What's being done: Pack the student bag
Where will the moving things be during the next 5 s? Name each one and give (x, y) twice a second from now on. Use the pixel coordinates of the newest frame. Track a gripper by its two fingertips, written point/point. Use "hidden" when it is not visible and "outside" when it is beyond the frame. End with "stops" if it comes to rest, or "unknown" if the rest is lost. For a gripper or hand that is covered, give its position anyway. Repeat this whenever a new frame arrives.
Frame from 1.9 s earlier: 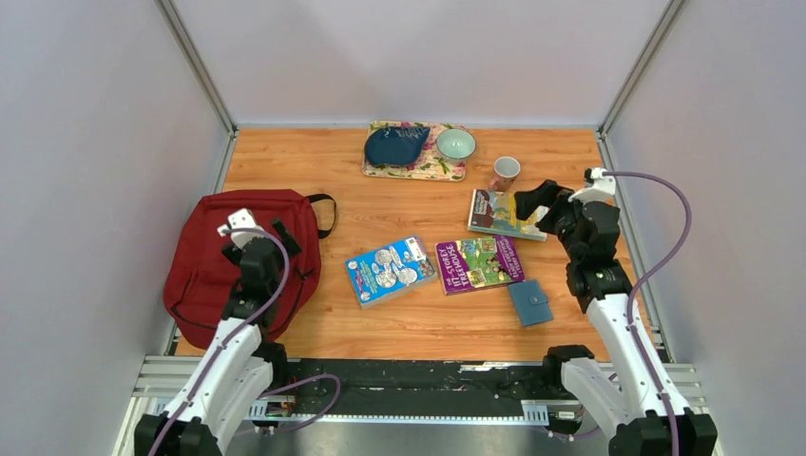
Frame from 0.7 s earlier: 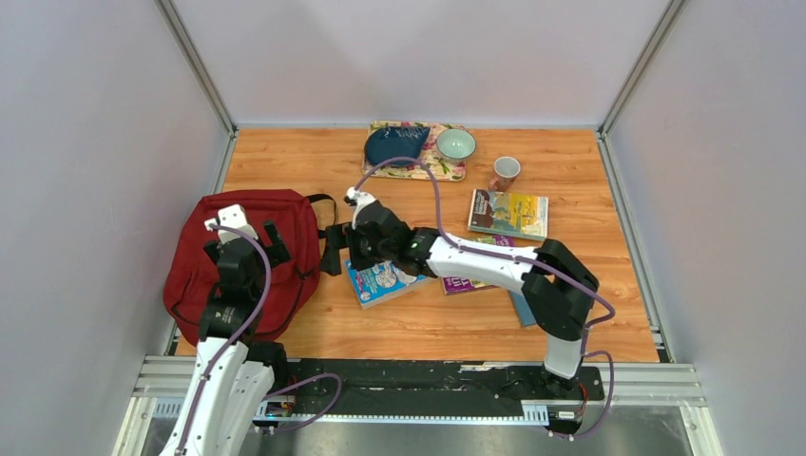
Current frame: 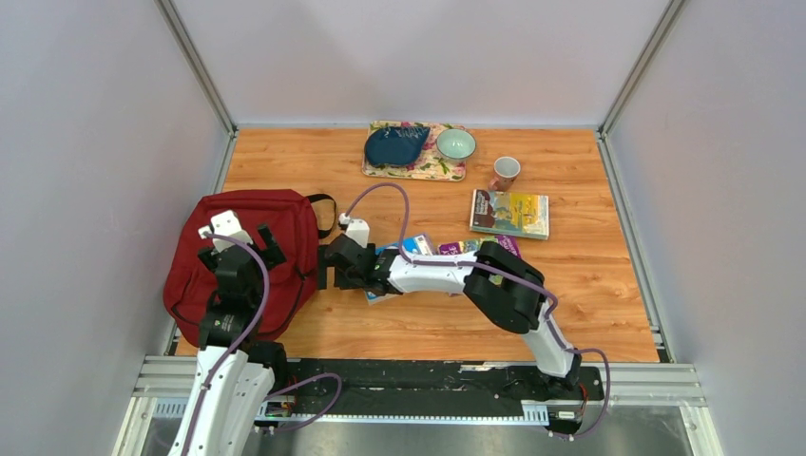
red backpack: (242, 265) (242, 265) (242, 265) (242, 265) (242, 265) (242, 265) (242, 265) (242, 265) (258, 268) (320, 256) (356, 245)
blue book: (398, 268) (434, 255) (464, 251) (486, 248) (495, 248) (505, 248) stops
purple book: (482, 265) (515, 264) (545, 266) (567, 268) (578, 270) (588, 271) stops
yellow book: (510, 214) (521, 210) (537, 206) (548, 204) (553, 202) (557, 201) stops
robot's left gripper: (232, 254)/(267, 239) (232, 254)/(267, 239) (233, 254)/(268, 239) (238, 254)/(273, 240) (239, 254)/(274, 240) (238, 254)/(272, 241) (226, 257)/(261, 240) (228, 257)/(262, 240) (229, 256)/(263, 239) (239, 251)/(273, 237) (307, 246)/(333, 243)
robot's right gripper: (322, 277)/(356, 275) (355, 246)/(387, 248) (385, 236)/(417, 239) (415, 240)/(447, 242) (434, 237)/(466, 242) (397, 231)/(426, 236) (323, 217)/(346, 219) (295, 225)/(317, 224) (316, 231)/(316, 231) (377, 217)/(377, 217) (422, 239)/(422, 239)

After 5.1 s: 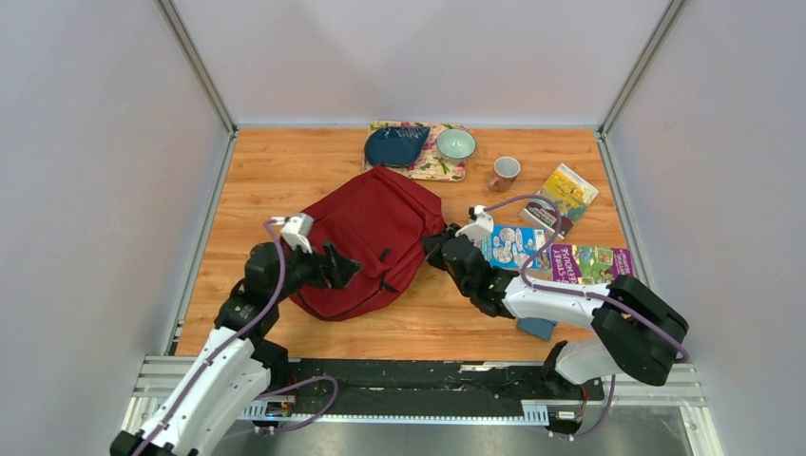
robot's left gripper: (335, 260)/(360, 264) (365, 282)/(385, 291) (372, 273)/(386, 278) (375, 276)/(387, 280) (370, 275)/(386, 279) (376, 280)/(389, 284) (382, 279)/(386, 280) (383, 278)/(383, 278) (364, 287)/(364, 287) (364, 294)/(364, 294) (369, 287)/(369, 287)
robot's right gripper: (425, 238)/(425, 238) (425, 237)/(425, 237) (423, 237)/(424, 237) (424, 237)/(424, 237) (421, 237)/(421, 237) (420, 238)/(420, 238) (419, 237)/(419, 237) (426, 231)/(426, 231) (427, 217)/(427, 217) (419, 219)/(439, 226) (451, 229)/(476, 237)

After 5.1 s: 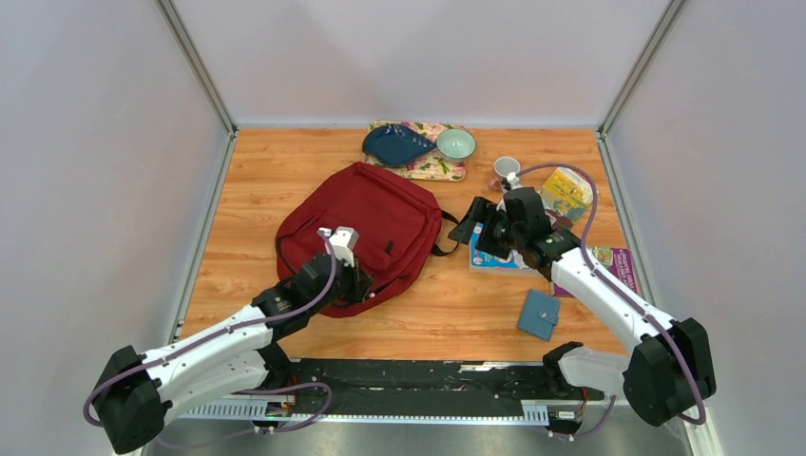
red backpack: (359, 239) (359, 239) (359, 239) (358, 239) (357, 238) (359, 235) (358, 239) (353, 257) stops
robot's left gripper: (373, 280)/(373, 280) (369, 280)/(369, 280) (373, 287)/(373, 287) (377, 291)/(377, 291) (373, 291)/(373, 291) (343, 294)/(343, 294) (367, 306)/(367, 306) (390, 307)/(390, 307) (391, 305)/(391, 305) stops
robot's right gripper: (450, 235)/(475, 245) (450, 248)/(475, 261) (413, 280)/(436, 291) (385, 275)/(405, 289) (391, 283)/(391, 283) (409, 263)/(409, 263) (419, 246)/(419, 246) (428, 241)/(443, 242) (415, 281)/(429, 287) (394, 284)/(408, 292) (398, 283)/(413, 290)

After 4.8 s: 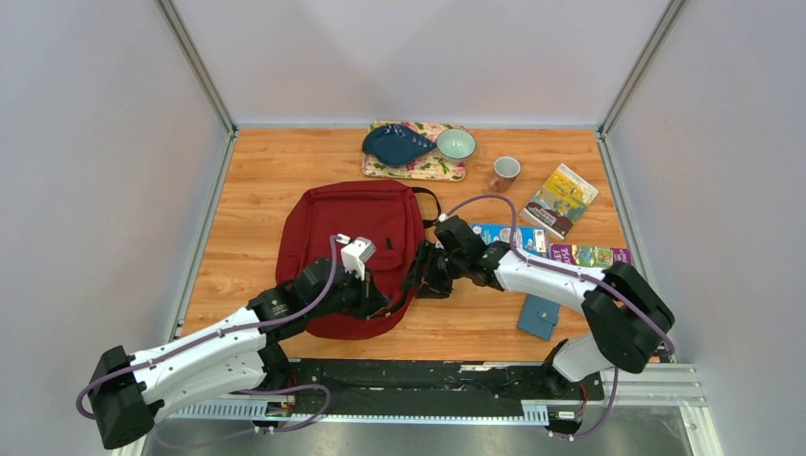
red backpack: (353, 258) (353, 258) (353, 258) (353, 257) (357, 252) (370, 247) (375, 248) stops
robot's left gripper: (390, 301)/(390, 301) (390, 301)/(390, 301) (390, 300)/(390, 300) (391, 299)/(391, 299) (368, 300)/(368, 300) (358, 318)/(358, 318) (379, 314)/(379, 314) (391, 299)/(391, 299) (389, 296)/(389, 296) (387, 297)/(387, 297) (376, 293)/(376, 293)
robot's right gripper: (400, 287)/(415, 294) (398, 283)/(413, 291) (402, 281)/(419, 289) (397, 292)/(404, 296) (415, 272)/(415, 272) (426, 262)/(445, 268) (423, 284)/(449, 291) (398, 284)/(424, 300) (406, 291)/(430, 313) (403, 289)/(423, 310) (414, 293)/(414, 293)

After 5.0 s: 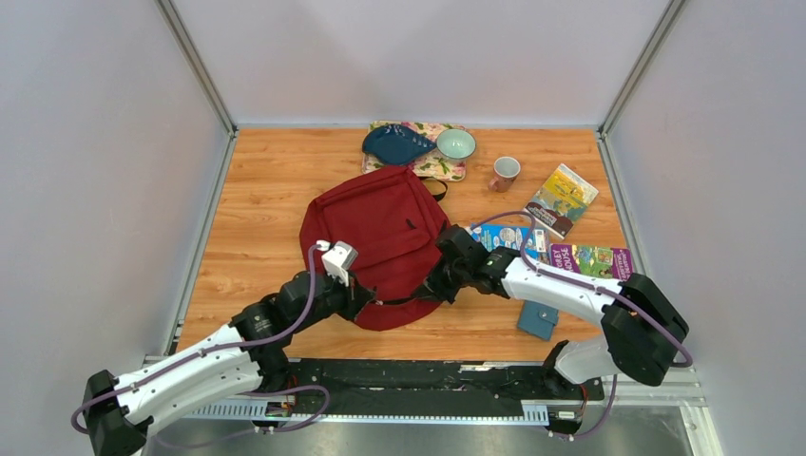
robot's left gripper: (375, 292)/(375, 292) (334, 284)/(334, 284) (317, 282)/(317, 282) (300, 276)/(317, 276) (291, 256)/(325, 256) (376, 240)/(403, 247) (451, 226)/(476, 235) (460, 239)/(484, 244) (462, 243)/(486, 248) (466, 243)/(480, 245) (467, 241)/(480, 243)
robot's right gripper: (414, 293)/(414, 293) (420, 304)/(420, 304) (416, 299)/(416, 299) (400, 302)/(419, 305) (460, 244)/(492, 252) (525, 230)/(552, 251) (527, 239)/(549, 261) (527, 239)/(550, 259) (528, 240)/(552, 258) (519, 243)/(540, 260) (519, 243)/(538, 260)

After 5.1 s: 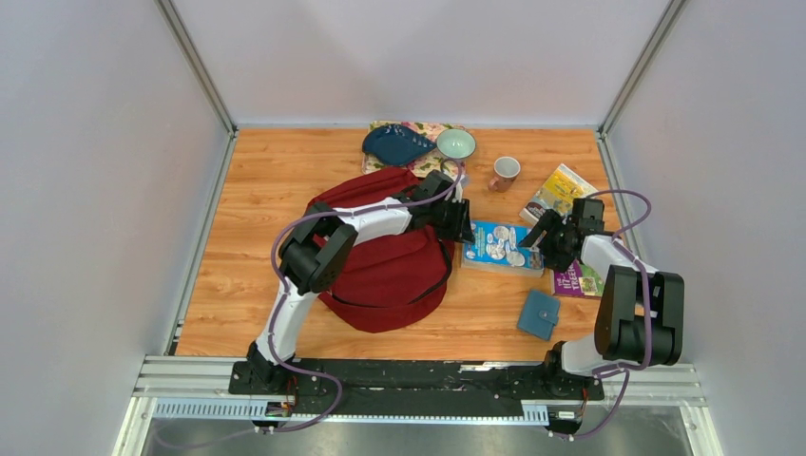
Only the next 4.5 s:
blue book: (502, 247) (503, 245) (503, 239) (498, 238) (464, 241) (443, 238) (440, 241) (436, 249) stops
robot's left gripper: (469, 242)/(476, 242) (470, 240)/(478, 241) (476, 232)/(476, 232) (480, 221)/(480, 221) (439, 237)/(439, 237) (418, 219)/(418, 219) (415, 226)/(415, 226) (414, 226)/(414, 226) (411, 228)/(411, 228) (401, 212)/(406, 218)
robot's right gripper: (519, 243)/(538, 260) (518, 242)/(537, 259) (516, 242)/(535, 260) (520, 227)/(542, 245) (501, 234)/(516, 244) (480, 241)/(491, 244) (478, 235)/(486, 235) (463, 242)/(466, 236) (451, 263)/(449, 257) (451, 266)/(451, 264)

